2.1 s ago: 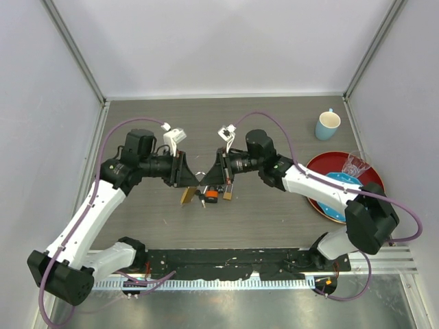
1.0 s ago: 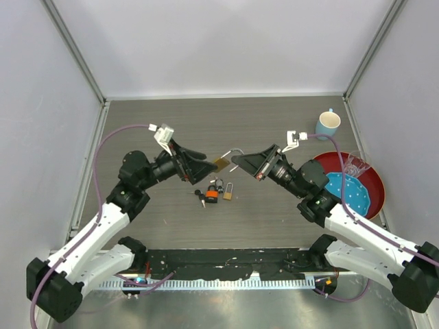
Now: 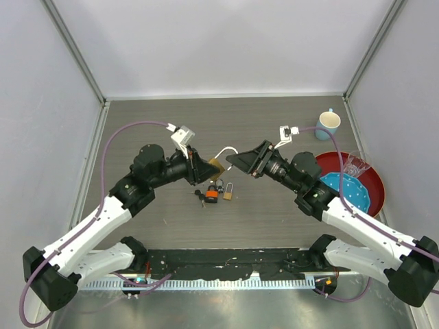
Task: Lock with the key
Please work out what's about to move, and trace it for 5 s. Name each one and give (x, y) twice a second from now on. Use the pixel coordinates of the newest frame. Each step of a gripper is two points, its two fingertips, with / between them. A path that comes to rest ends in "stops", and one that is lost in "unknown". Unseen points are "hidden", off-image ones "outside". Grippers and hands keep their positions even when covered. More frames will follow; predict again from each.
large brass padlock: (221, 162) (217, 176) (219, 189) (221, 188) (225, 184) (231, 176) (232, 174) (232, 173) (233, 173) (231, 173) (229, 172)
robot's left gripper: (216, 166)/(219, 168) (212, 179)/(214, 182) (215, 190)/(216, 193) (218, 190)/(219, 193) (214, 173)/(221, 187) (216, 163)/(224, 182) (225, 163)/(228, 177) (227, 165)/(230, 179) (228, 168)/(230, 178) (230, 174)/(231, 177) (230, 176)/(231, 178)
robot's right gripper: (228, 156)/(232, 158) (231, 162)/(243, 156) (226, 183)/(228, 176) (223, 187)/(223, 185) (228, 182)/(229, 181) (234, 175)/(235, 174) (236, 173)/(236, 172) (237, 173)/(237, 172) (237, 173)/(237, 172) (237, 172)/(237, 172) (236, 171)/(245, 169)

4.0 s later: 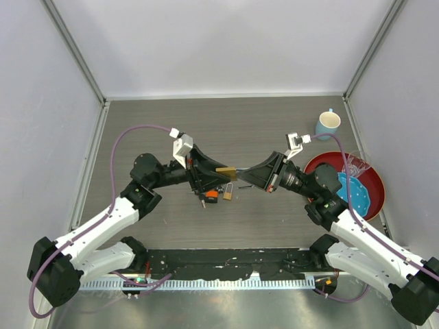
large brass padlock: (233, 173) (231, 173) (229, 172) (224, 170) (217, 167) (210, 165) stops
robot's left gripper: (228, 168)/(230, 178) (230, 174)/(231, 177) (230, 176)/(231, 178) (210, 164)/(211, 163) (205, 164)/(206, 164) (204, 165)/(205, 165) (204, 165)/(205, 164) (203, 167)/(204, 166) (203, 165)/(204, 164) stops
robot's right gripper: (237, 173)/(237, 172) (237, 172)/(237, 172) (236, 171)/(246, 168) (238, 164)/(253, 162) (225, 162)/(238, 161) (222, 160)/(231, 159) (220, 158)/(224, 158) stops

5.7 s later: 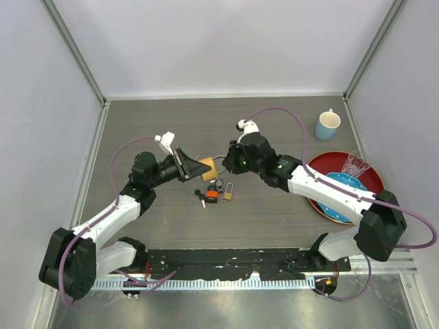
large brass padlock: (213, 167) (213, 168) (215, 168) (219, 164) (224, 159) (229, 151) (224, 153) (212, 162) (203, 164) (197, 159) (196, 157)
robot's left gripper: (209, 168)/(211, 167) (210, 169)/(211, 168) (213, 168)/(214, 168) (215, 165)/(217, 164) (222, 160)/(224, 160) (229, 152)/(230, 152) (225, 153)/(227, 154) (206, 162)/(207, 162) (197, 162)/(198, 161) (192, 157)/(192, 157) (191, 156)/(191, 156)
robot's right gripper: (222, 164)/(225, 163) (221, 165)/(225, 165) (222, 165)/(226, 164) (224, 161)/(227, 160) (230, 155)/(234, 154) (235, 145)/(239, 144) (233, 147)/(238, 145) (215, 166)/(225, 162) (213, 167)/(225, 161) (215, 164)/(224, 165) (205, 154)/(208, 157)

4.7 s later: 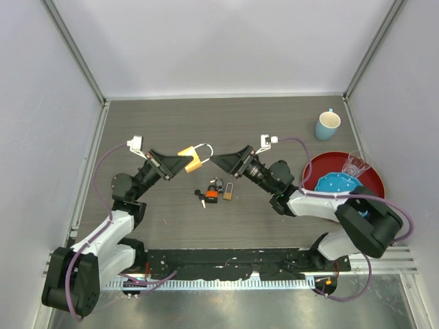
large brass padlock: (195, 157) (197, 158) (199, 158) (202, 159) (212, 163) (220, 166) (220, 165) (220, 164) (219, 164) (220, 166) (223, 170)
small silver key: hidden hidden hidden hidden (201, 176) (211, 179) (212, 179) (211, 177) (209, 183) (206, 190) (204, 195)
robot's left gripper: (191, 156)/(191, 155) (191, 157)/(191, 157) (195, 158)/(195, 157) (196, 159)/(197, 159) (195, 159)/(200, 165) (199, 171)/(204, 176) (210, 176)/(212, 179) (212, 179)/(212, 179) (210, 183)/(210, 183) (206, 194)/(206, 195) (203, 197)/(203, 198)
robot's right gripper: (211, 157)/(215, 159) (200, 149)/(202, 152) (198, 147)/(198, 147) (196, 149)/(196, 150) (206, 152)/(207, 152) (215, 154)/(216, 154) (215, 152)/(215, 152) (214, 151)/(215, 151) (214, 153)/(214, 153) (215, 151)/(216, 151) (217, 159)/(218, 159)

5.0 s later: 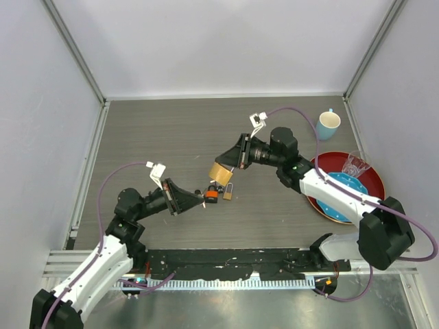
large brass padlock: (223, 170) (218, 177) (206, 181) (194, 186) (182, 191) stops
small silver key: (204, 195) (203, 191) (194, 184) (180, 176) (167, 168) (164, 169) (163, 178) (164, 184) (165, 186) (165, 185) (168, 185)
robot's left gripper: (203, 197)/(203, 198) (202, 196)/(203, 196) (188, 185)/(188, 185) (164, 172)/(165, 171) (165, 171)/(165, 171) (165, 174)/(165, 174) (164, 182)/(164, 182) (163, 186)/(164, 186) (163, 189)/(164, 188) (165, 189)/(166, 188) (164, 189)/(171, 181)
robot's right gripper: (217, 159)/(218, 158) (212, 171)/(213, 171) (189, 171)/(190, 171) (175, 185)/(176, 185) (172, 187)/(174, 187) (174, 182)/(180, 182) (173, 180)/(181, 179) (179, 172)/(191, 169) (183, 163)/(198, 157) (191, 168)/(206, 162) (193, 169)/(208, 162)

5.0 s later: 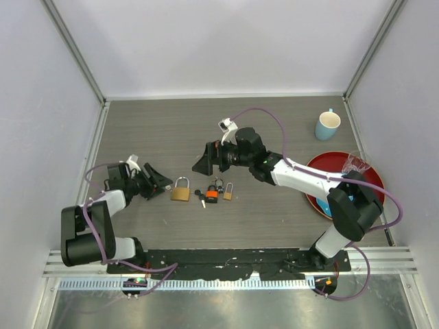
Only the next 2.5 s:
robot's left gripper: (163, 189)/(171, 181) (160, 188)/(171, 176) (156, 177)/(168, 167) (150, 171)/(164, 161) (134, 169)/(156, 160) (136, 172)/(158, 165)
robot's right gripper: (193, 169)/(208, 162) (193, 169)/(208, 163) (202, 163)/(219, 160) (224, 158)/(242, 159) (245, 157)/(266, 158) (268, 160)/(289, 161)

